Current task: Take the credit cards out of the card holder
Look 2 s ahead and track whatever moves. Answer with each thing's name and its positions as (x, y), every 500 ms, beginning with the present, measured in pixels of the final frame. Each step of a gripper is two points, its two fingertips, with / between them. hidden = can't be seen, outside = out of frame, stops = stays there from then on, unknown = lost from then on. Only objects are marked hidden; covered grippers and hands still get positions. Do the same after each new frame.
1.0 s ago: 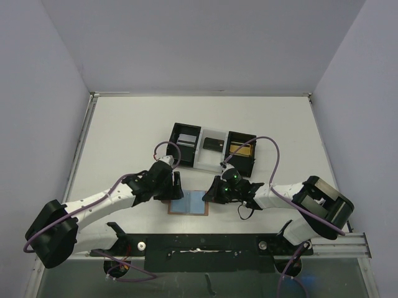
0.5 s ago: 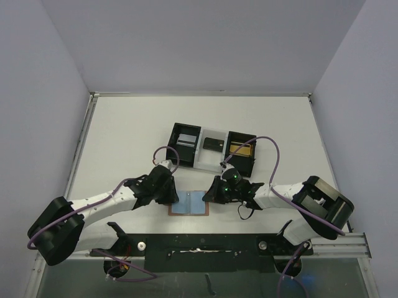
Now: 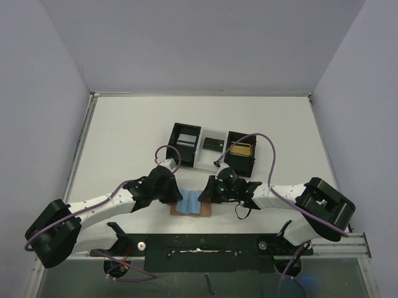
robot's left gripper: (183, 198)/(183, 198) (179, 198)/(184, 198) (164, 175)/(180, 175) (128, 152)/(147, 149) (94, 140)/(113, 131)
robot's right gripper: (198, 199)/(198, 199) (201, 196)/(202, 196) (224, 169)/(241, 172) (237, 141)/(261, 138) (278, 119)/(305, 122)

